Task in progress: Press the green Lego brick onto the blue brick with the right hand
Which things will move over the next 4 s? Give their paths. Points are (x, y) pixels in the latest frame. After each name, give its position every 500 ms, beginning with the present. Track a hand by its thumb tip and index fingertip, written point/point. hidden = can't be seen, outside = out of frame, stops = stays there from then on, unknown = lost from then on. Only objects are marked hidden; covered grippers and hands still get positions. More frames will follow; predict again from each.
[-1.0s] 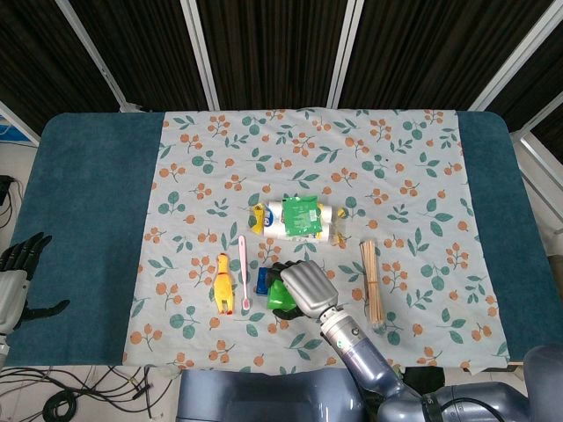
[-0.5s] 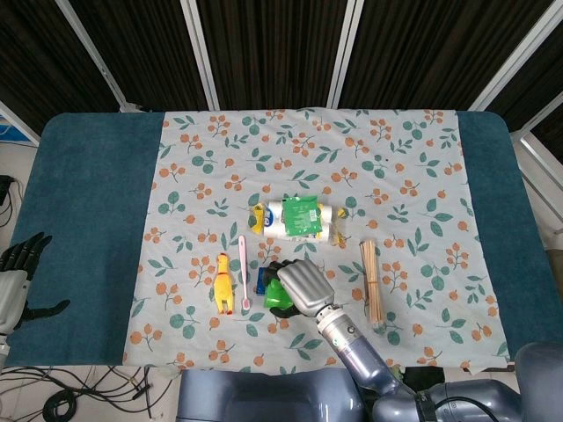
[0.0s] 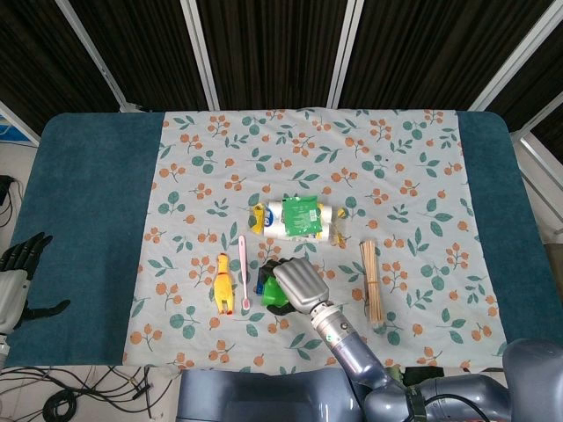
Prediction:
right robot hand: (267, 307)/(262, 283) (263, 307)/(258, 283) (265, 308)/(259, 284) (265, 308)/(259, 285) (265, 309)/(259, 286) (266, 309)/(259, 286) (275, 306)/(255, 247) (328, 304)/(311, 244) (414, 309)/(409, 247)

